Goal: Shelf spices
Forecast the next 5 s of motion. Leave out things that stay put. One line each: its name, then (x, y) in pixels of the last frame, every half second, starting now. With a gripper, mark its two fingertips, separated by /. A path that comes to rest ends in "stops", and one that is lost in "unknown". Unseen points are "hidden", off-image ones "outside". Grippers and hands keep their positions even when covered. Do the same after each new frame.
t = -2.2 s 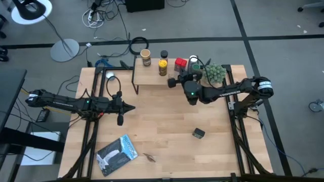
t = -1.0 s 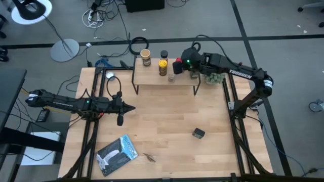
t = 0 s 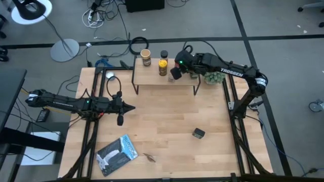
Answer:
green spice tin: (198, 133) (198, 133) (198, 133) (198, 133) (198, 133) (198, 133) (198, 133) (198, 133) (198, 133) (198, 133) (192, 136)
robot's right gripper: (181, 66)/(181, 66) (183, 67)/(183, 67) (184, 67)/(184, 67) (186, 62)/(186, 62) (183, 67)/(183, 67) (179, 66)/(179, 66) (187, 64)/(187, 64) (199, 97)/(199, 97) (212, 119)/(215, 117) (210, 130)/(210, 130) (197, 139)/(197, 139)

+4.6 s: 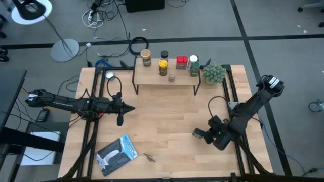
green spice tin: (198, 133) (191, 136) (187, 135) (183, 134) (180, 133) (172, 128) (165, 122) stops
robot's left gripper: (135, 108)/(135, 108) (135, 108)/(135, 108) (135, 108)/(135, 108) (135, 108)/(135, 108) (136, 108)/(136, 108) (135, 110)/(135, 110) (136, 110)/(136, 110) (136, 110)/(136, 110) (141, 111)/(141, 111) (152, 113)/(152, 113) (157, 117)/(157, 117)
robot's right gripper: (209, 131)/(210, 131) (194, 141)/(195, 141) (187, 132)/(187, 132) (188, 132)/(188, 132) (182, 140)/(182, 140) (164, 132)/(164, 132) (174, 124)/(174, 124) (170, 119)/(173, 116) (171, 120)/(174, 114) (172, 121)/(175, 116) (169, 125)/(172, 120)

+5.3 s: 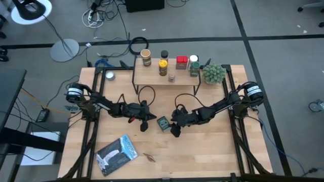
green spice tin: (164, 124) (164, 123) (164, 123) (166, 124) (170, 124) (170, 124) (167, 122) (164, 121) (166, 121) (167, 121) (167, 118)
robot's left gripper: (157, 117)/(157, 117) (157, 117)/(157, 117) (157, 118)/(157, 118) (157, 118)/(157, 118) (157, 118)/(157, 118) (157, 118)/(157, 118) (160, 121)/(160, 121) (160, 121)/(160, 121) (161, 122)/(161, 122) (162, 121)/(163, 123) (166, 116)/(166, 119)
robot's right gripper: (169, 126)/(171, 121) (171, 127)/(173, 123) (169, 126)/(171, 122) (171, 126)/(173, 122) (176, 129)/(177, 125) (174, 129)/(175, 125) (172, 123)/(174, 120) (169, 121)/(171, 117) stops

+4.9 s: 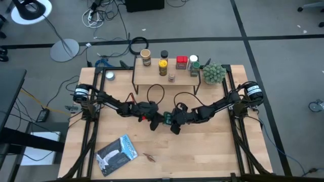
green spice tin: (167, 119) (167, 117) (166, 116) (166, 115) (167, 116) (168, 120) (169, 123) stops
robot's left gripper: (165, 117)/(166, 120) (169, 115)/(169, 118) (167, 117)/(167, 120) (170, 116)/(170, 120) (163, 110)/(164, 114) (160, 108)/(162, 111) (168, 114)/(168, 117) (162, 114)/(163, 116) (164, 119)/(164, 121) (165, 120)/(166, 123) (169, 120)/(169, 123)
robot's right gripper: (169, 120)/(170, 117) (169, 122)/(170, 118) (177, 120)/(179, 117) (178, 120)/(179, 116) (179, 120)/(180, 116) (178, 120)/(179, 116) (177, 120)/(179, 116) (183, 124)/(185, 121) (175, 131)/(177, 128) (174, 127)/(175, 124) (175, 126)/(176, 124)

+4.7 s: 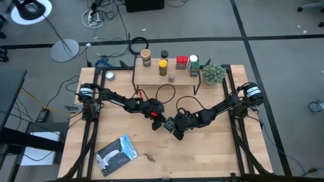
green spice tin: (170, 125) (170, 124) (170, 124) (170, 124) (168, 124) (165, 124) stops
robot's left gripper: (166, 120)/(167, 123) (170, 122)/(170, 124) (169, 121)/(169, 124) (166, 112)/(167, 115) (160, 110)/(161, 111) (153, 111)/(153, 112) (153, 112)/(154, 113) (161, 107)/(162, 108) (164, 102)/(166, 106) (163, 103)/(165, 106) (164, 116)/(167, 119)
robot's right gripper: (174, 127)/(176, 124) (175, 126)/(176, 123) (179, 126)/(180, 123) (181, 121)/(182, 119) (174, 127)/(175, 124) (170, 127)/(171, 124) (184, 124)/(186, 121) (184, 121)/(185, 119) (187, 123)/(188, 121) (189, 133)/(190, 130) (191, 136)/(192, 133)

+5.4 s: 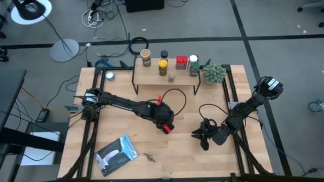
robot's left gripper: (163, 118)/(166, 122) (162, 118)/(166, 122) (163, 120)/(166, 124) (162, 121)/(165, 124) (164, 112)/(166, 115) (154, 112)/(154, 112) (155, 116)/(155, 116) (156, 117)/(156, 117) (156, 120)/(156, 120) (155, 120)/(155, 120) (158, 121)/(158, 121)
robot's right gripper: (192, 136)/(192, 133) (192, 136)/(192, 133) (192, 136)/(192, 133) (191, 136)/(192, 133) (191, 136)/(192, 133) (192, 136)/(192, 134) (189, 136)/(190, 133) (174, 130)/(174, 127) (168, 127)/(169, 125) (166, 128)/(166, 126) (166, 127)/(166, 125)

